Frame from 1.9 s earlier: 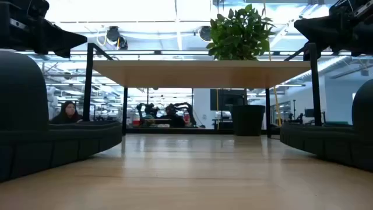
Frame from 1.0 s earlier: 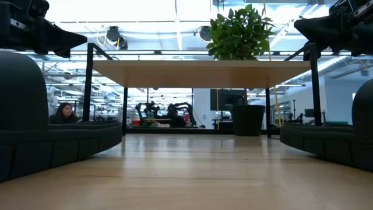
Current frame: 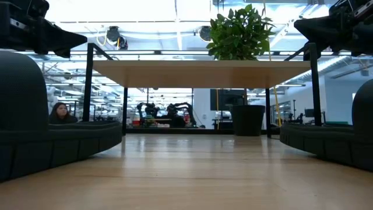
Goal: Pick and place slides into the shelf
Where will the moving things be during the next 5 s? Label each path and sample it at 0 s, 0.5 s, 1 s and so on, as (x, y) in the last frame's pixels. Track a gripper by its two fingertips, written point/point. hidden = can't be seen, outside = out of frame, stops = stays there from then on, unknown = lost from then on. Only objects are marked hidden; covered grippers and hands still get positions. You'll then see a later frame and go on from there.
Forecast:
robot's left gripper: (86, 40)/(86, 40) (86, 40)/(86, 40) (85, 40)/(85, 40) (84, 33)/(84, 33) (84, 33)/(84, 33) (84, 32)/(84, 32) (84, 27)/(84, 27) (84, 27)/(84, 27) (84, 29)/(84, 29) stops
robot's right gripper: (295, 27)/(295, 27) (295, 27)/(295, 27) (296, 24)/(296, 24) (298, 12)/(298, 12) (295, 5)/(290, 13) (305, 13)/(300, 23) (341, 52)/(334, 60) outside outside outside outside

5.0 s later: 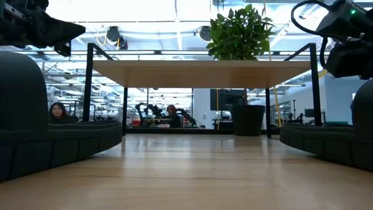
black slide sandal: (357, 128) (356, 116) (358, 85) (353, 45) (350, 9) (327, 5) (305, 3) (275, 13) (252, 28) (252, 39) (251, 46)
robot's right gripper: outside outside outside outside outside outside outside outside (251, 20)/(251, 20) (247, 33)/(247, 33) (247, 51)/(246, 51)

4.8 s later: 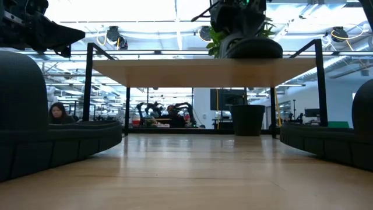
black slide sandal: (251, 46) (250, 46) (245, 47) (240, 49) (240, 50) (242, 50) (243, 50) (245, 52) stops
wooden shelf with black metal frame: (205, 82) (204, 82) (201, 83) (197, 85) (197, 85) (199, 84) (200, 84) stops
robot's right gripper: (247, 45)/(247, 46) (243, 55)/(243, 55) (243, 54)/(243, 55) (238, 49)/(238, 49) (243, 54)/(243, 54) (246, 58)/(246, 59) (244, 57)/(243, 65) (243, 45)/(241, 52) (245, 30)/(242, 34) outside (261, 2)/(261, 2)

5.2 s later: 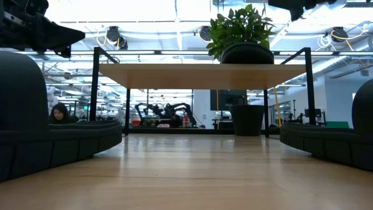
robot's left gripper: (84, 36)/(83, 36) (84, 37)/(83, 37) (82, 41)/(82, 41) (78, 10)/(78, 10) outside outside (23, 37)/(23, 37) outside outside outside outside
robot's right gripper: (267, 4)/(267, 4) (280, 15)/(280, 15) (285, 20)/(285, 20) (292, 29)/(292, 29) (293, 26)/(293, 26) (292, 28)/(292, 28) (292, 27)/(292, 27) (292, 28)/(292, 28) (299, 24)/(299, 24) stops

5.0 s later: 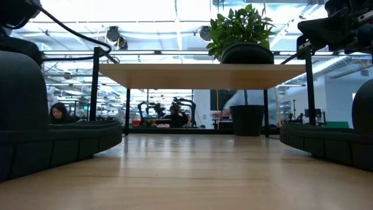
black slide sandal: hidden hidden hidden (23, 38) (54, 12) (79, 3) (113, 8) (117, 9) (136, 17) (149, 29) (156, 45)
robot's left gripper: outside outside outside outside outside outside outside outside outside (150, 11)/(150, 11) (161, 37)/(161, 37)

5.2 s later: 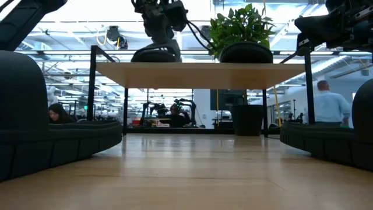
robot's left gripper: (162, 44)/(162, 44) (165, 47)/(165, 47) (165, 40)/(165, 40) (164, 40)/(164, 39) (166, 55)/(166, 54) (169, 63)/(165, 53) (164, 46)/(158, 34) outside outside outside (105, 30)/(105, 30)

